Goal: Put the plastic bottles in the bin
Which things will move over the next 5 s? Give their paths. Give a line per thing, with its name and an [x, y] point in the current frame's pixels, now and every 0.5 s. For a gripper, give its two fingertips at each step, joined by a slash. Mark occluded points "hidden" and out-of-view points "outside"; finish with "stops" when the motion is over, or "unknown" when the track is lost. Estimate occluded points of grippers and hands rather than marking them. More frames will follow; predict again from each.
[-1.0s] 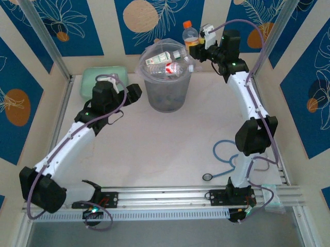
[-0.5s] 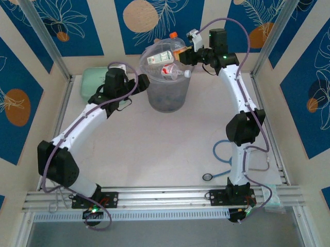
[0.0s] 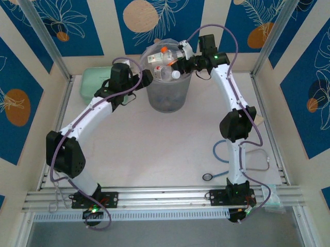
robot's left gripper: [135, 78]/[149, 71] [137, 78]/[150, 71] [138, 77]/[151, 70] [138, 77]/[151, 70] [132, 74]/[148, 67] [95, 89]/[117, 86] [93, 117]/[113, 116] [97, 117]/[115, 117] [94, 117]/[113, 116] stops
robot's right gripper: [173, 64]/[179, 61] [180, 53]/[196, 48] [175, 66]/[186, 60] [178, 67]/[184, 64] [182, 60]/[194, 57] [210, 86]/[228, 88] [211, 119]/[229, 122] [214, 113]/[232, 115] [217, 111]/[234, 114] stops

